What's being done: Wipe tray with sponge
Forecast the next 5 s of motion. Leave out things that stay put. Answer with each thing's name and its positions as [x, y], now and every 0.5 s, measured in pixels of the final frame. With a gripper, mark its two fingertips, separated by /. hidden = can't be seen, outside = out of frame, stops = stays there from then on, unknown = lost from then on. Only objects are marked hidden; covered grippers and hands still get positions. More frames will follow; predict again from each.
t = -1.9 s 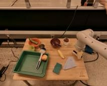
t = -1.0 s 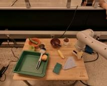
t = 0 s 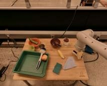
green sponge: [57, 68] [57, 68] [57, 68] [57, 68] [57, 68] [57, 68] [57, 68] [57, 68] [57, 69] [57, 68] [54, 65]
robot's right gripper: [78, 59]/[73, 49] [78, 59]/[73, 49] [77, 59]/[72, 49] [70, 61]/[64, 51] [66, 65]/[59, 56] [65, 68]/[57, 59] [64, 70]/[56, 62] [63, 71]/[55, 63] [62, 71]/[56, 65] [59, 68]/[58, 66] [57, 63]/[57, 63]

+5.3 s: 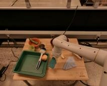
green sponge: [53, 63] [46, 62] [41, 62] [41, 62] [40, 62] [35, 62] [31, 62] [30, 63] [31, 63] [30, 61] [29, 62]
robot's right gripper: [54, 61]/[53, 61] [48, 60]/[47, 60] [43, 60]/[42, 60] [43, 60]/[42, 60] [41, 60]/[41, 60] [36, 60]/[35, 59] [33, 60]/[32, 60] [31, 61]/[30, 60] [32, 61]/[32, 60] [32, 59]/[31, 58] [27, 59]/[27, 59]

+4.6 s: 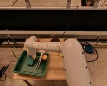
green sponge: [30, 61] [29, 63] [28, 65] [31, 66] [35, 63] [31, 62] [26, 63] [29, 65] [34, 64] [33, 61] [27, 62]
robot's right gripper: [31, 58]/[31, 58] [26, 60]/[26, 60] [25, 63]/[24, 63] [32, 64]/[32, 63] [36, 60]/[36, 60] [32, 58]/[31, 58] [26, 60]/[26, 60] [29, 63]/[28, 62] [35, 62]/[34, 62] [34, 59]/[34, 59] [28, 60]/[27, 59]

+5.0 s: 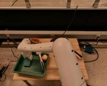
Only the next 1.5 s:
green sponge: [27, 62] [26, 65] [31, 67] [34, 64]
robot's right gripper: [28, 60]/[27, 59] [26, 62]/[26, 62] [31, 64]/[30, 64] [34, 62]/[34, 62]

